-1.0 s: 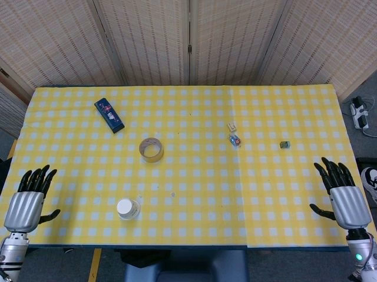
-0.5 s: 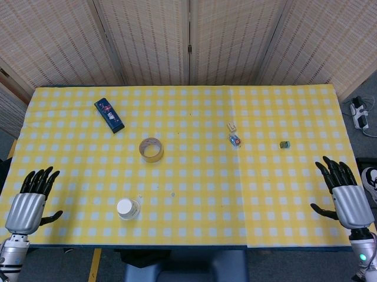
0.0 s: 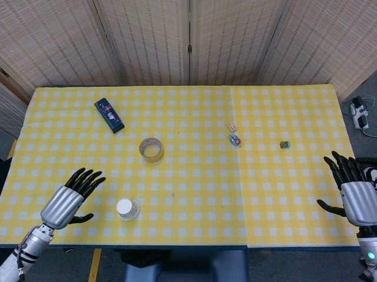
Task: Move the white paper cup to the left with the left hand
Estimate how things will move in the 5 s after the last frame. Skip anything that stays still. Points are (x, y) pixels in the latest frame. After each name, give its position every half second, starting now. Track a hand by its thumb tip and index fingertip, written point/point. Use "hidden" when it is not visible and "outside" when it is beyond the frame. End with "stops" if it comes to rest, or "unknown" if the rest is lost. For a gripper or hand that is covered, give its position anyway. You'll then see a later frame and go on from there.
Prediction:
white paper cup: (128, 209) (128, 209) (128, 209) (128, 209) (128, 209) (129, 209) (128, 208) (123, 200) (113, 191) (104, 184) (99, 181)
left robot hand: (93, 215)/(105, 178) (115, 219)/(134, 190) (118, 217)/(136, 196) (119, 215)/(136, 198) (119, 215)/(134, 199) (119, 214)/(132, 201) (118, 213)/(131, 200) (113, 206)/(126, 191) (104, 196)/(115, 181) (96, 189)/(106, 174) (93, 186)/(102, 171)

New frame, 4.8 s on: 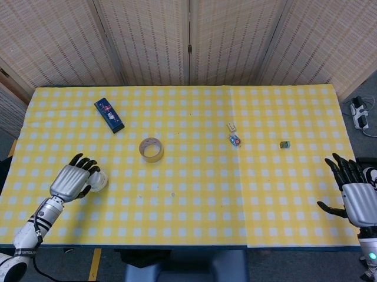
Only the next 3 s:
white paper cup: (96, 180) (104, 182) (104, 178) (100, 176) (85, 174) (81, 178) (86, 182)
left robot hand: (90, 186)/(100, 170) (97, 187)/(104, 171) (97, 184)/(104, 168) (93, 182)/(101, 166) (78, 181)/(86, 164) (76, 185)/(83, 168) (81, 187)/(88, 172)

